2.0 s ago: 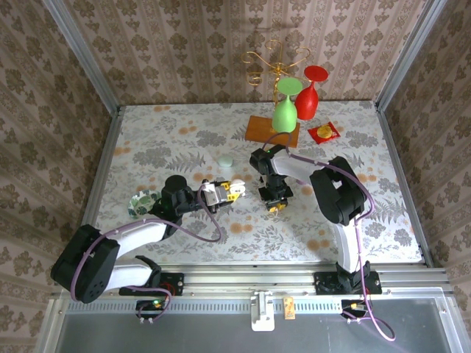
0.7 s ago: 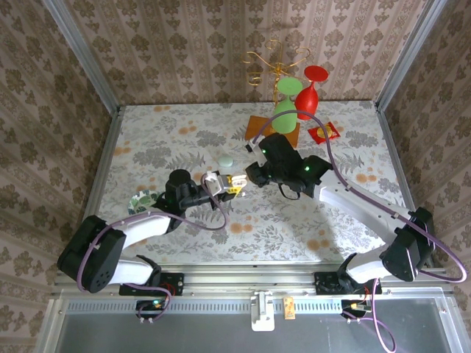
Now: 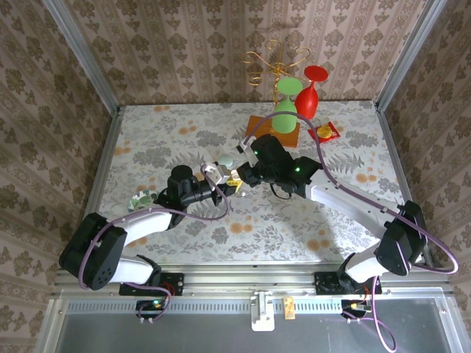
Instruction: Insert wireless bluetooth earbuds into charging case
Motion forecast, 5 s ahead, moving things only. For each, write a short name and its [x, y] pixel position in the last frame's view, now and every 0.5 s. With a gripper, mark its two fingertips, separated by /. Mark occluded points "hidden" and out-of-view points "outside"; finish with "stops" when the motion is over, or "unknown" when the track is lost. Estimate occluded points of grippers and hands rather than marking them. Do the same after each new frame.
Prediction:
white round charging case: [236, 176] [235, 174] [235, 172] [234, 171] [234, 169] [234, 168] [233, 166] [230, 168] [222, 167] [220, 171] [220, 173]
white wireless earbud: hidden hidden hidden hidden [233, 168] [232, 167] [232, 166] [228, 168] [220, 167] [219, 171] [219, 173]
left gripper: [241, 182]/[233, 174] [240, 180]/[232, 171] [240, 179]/[231, 170] [239, 177]/[231, 168] [238, 176]/[230, 167] [239, 174]/[230, 166] [239, 172]/[229, 165] [235, 174]/[225, 166] [227, 174]/[217, 165] [224, 178]/[216, 169] [224, 179]/[216, 170]
right gripper: [239, 176]/[242, 178] [237, 175]/[240, 177] [236, 173]/[239, 176] [235, 171]/[238, 176] [235, 168]/[237, 176] [238, 169]/[240, 176] [241, 169]/[244, 176] [247, 171]/[249, 178] [246, 179]/[247, 185] [232, 182]/[235, 189] [228, 190]/[234, 196]

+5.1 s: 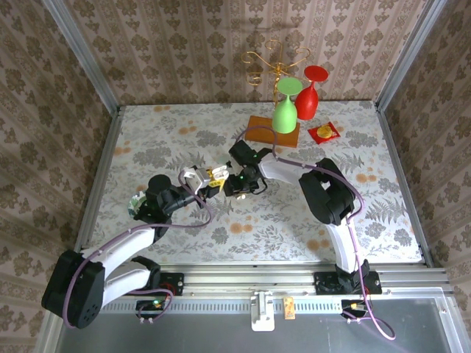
white round charging case: [220, 173] [221, 173] [222, 173] [223, 173] [223, 174] [224, 176] [226, 178] stops
white wireless earbud: [219, 173] [220, 173] [220, 173] [221, 173] [222, 174] [222, 176] [224, 179] [225, 181] [225, 182] hidden hidden
left gripper: [224, 179]/[216, 171] [225, 180]/[217, 171] [226, 180]/[217, 171] [226, 180]/[218, 171] [227, 180]/[219, 172] [228, 182]/[219, 174] [230, 185]/[222, 177] [231, 187]/[223, 179] stops
right gripper: [227, 191]/[234, 196] [232, 194]/[237, 199] [238, 195]/[243, 200] [239, 199]/[243, 202] [240, 199]/[244, 201] [241, 194]/[244, 196] [237, 186]/[240, 188] [233, 181]/[236, 184] [229, 183]/[232, 185] stops

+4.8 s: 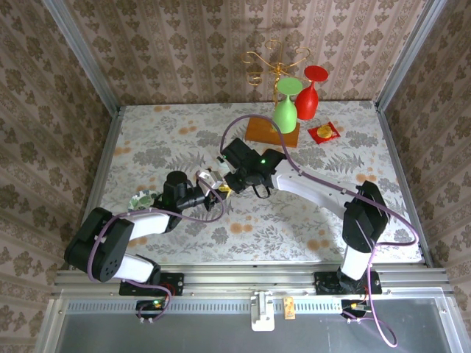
white wireless earbud: hidden hidden hidden [280, 238] [288, 248] [287, 249] [288, 250] [288, 250] [286, 247] [275, 234] [265, 221]
right gripper: [228, 183]/[231, 185] [227, 183]/[230, 185] [226, 183]/[229, 185] [236, 181]/[238, 186] [260, 188]/[263, 195] [280, 223]/[286, 228] [280, 245]/[300, 239] [279, 250]/[294, 243] [280, 249]/[291, 243] [271, 235]/[279, 231] [263, 221]/[267, 220]

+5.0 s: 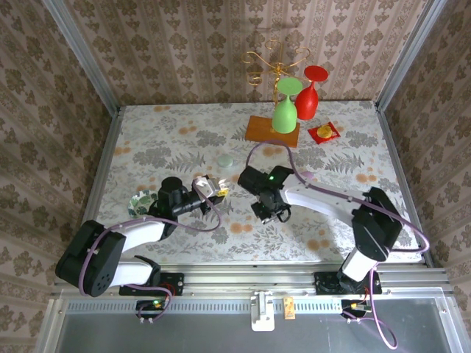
white round charging case: [224, 185] [231, 183] [235, 182] stops
white wireless earbud: [222, 185] [229, 184] hidden hidden hidden hidden [236, 183] [236, 183] hidden hidden hidden
white wireless earbud: [265, 221] hidden hidden hidden hidden hidden [241, 183] [241, 184] hidden hidden hidden
left gripper: [227, 190]/[219, 182] [235, 189]/[227, 180] [240, 188]/[232, 178] stops
right gripper: [263, 221]/[267, 220] [246, 196]/[250, 197] [234, 182]/[237, 184] [233, 183]/[236, 186] [233, 184]/[237, 187] [232, 177]/[236, 184] [239, 162]/[242, 170] [239, 171]/[243, 178] [241, 175]/[244, 183] stops

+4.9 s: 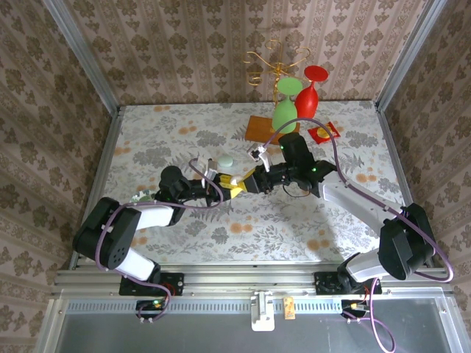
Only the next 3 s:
white round charging case: [236, 180] [244, 178] [257, 187] stops
left gripper: [242, 188]/[235, 176] [238, 193]/[230, 169] [236, 202]/[224, 175] [227, 190]/[208, 165] [186, 183]/[151, 170] [175, 177]/[138, 170] [172, 170]/[138, 168]
right gripper: [239, 179]/[241, 185] [244, 176]/[247, 182] [254, 183]/[257, 190] [259, 175]/[262, 184] [289, 158]/[312, 158] [304, 158]/[333, 155] [314, 162]/[343, 160]

